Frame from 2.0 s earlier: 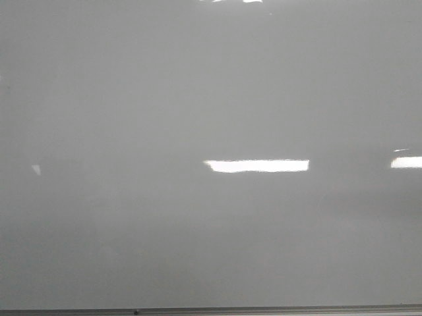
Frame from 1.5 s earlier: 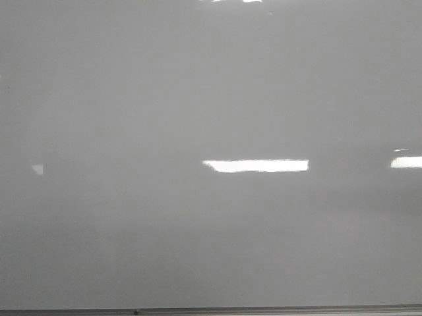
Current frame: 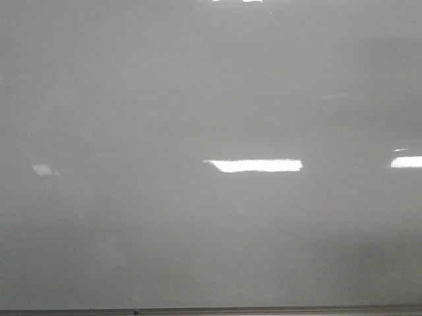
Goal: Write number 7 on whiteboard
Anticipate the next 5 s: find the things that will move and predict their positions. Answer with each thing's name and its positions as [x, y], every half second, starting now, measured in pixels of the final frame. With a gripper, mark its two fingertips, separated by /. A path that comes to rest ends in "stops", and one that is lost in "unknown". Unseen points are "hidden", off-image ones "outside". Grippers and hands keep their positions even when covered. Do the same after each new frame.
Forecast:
whiteboard marker with red attachment: hidden hidden hidden hidden [0, 97] hidden [33, 46] [113, 78] [177, 103] [177, 103] [205, 100]
left gripper: outside outside outside outside outside outside outside outside [157, 164]/[175, 146] [157, 164]/[176, 147] [127, 98]/[147, 79]
right gripper: outside outside outside outside outside outside outside outside [276, 86]/[252, 73] [255, 80]/[236, 69] [274, 78]/[255, 68]

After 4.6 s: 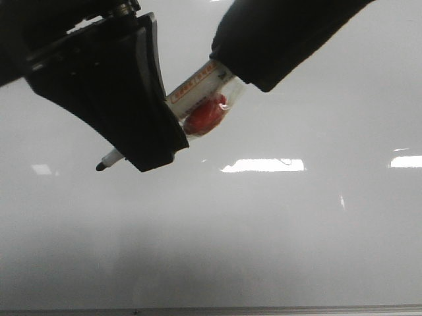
whiteboard marker with red attachment: [177, 103] [211, 99] [356, 23] [294, 11] [270, 11] [279, 19] [287, 27] [284, 94] [265, 86] [242, 76] [232, 64]
left gripper: [157, 165]/[176, 147] [121, 85]/[141, 65] outside outside outside outside outside outside outside outside outside
right gripper: [252, 79]/[233, 68] [278, 78]/[260, 68] outside outside outside outside [313, 21]/[308, 14] [308, 85]/[302, 78] [312, 68]/[299, 60] [316, 48]/[297, 39] [316, 34]/[296, 25]

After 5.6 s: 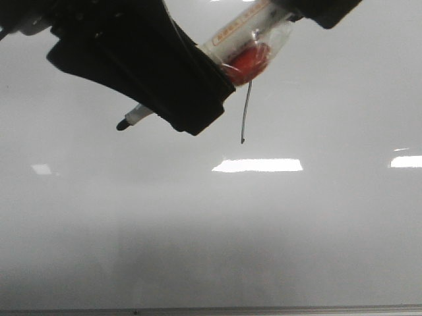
whiteboard marker with red attachment: [220, 49] [70, 46] hidden hidden hidden hidden hidden hidden hidden hidden hidden
left gripper: [208, 122]/[225, 95] [52, 93]/[67, 77] outside outside outside outside outside outside outside outside outside

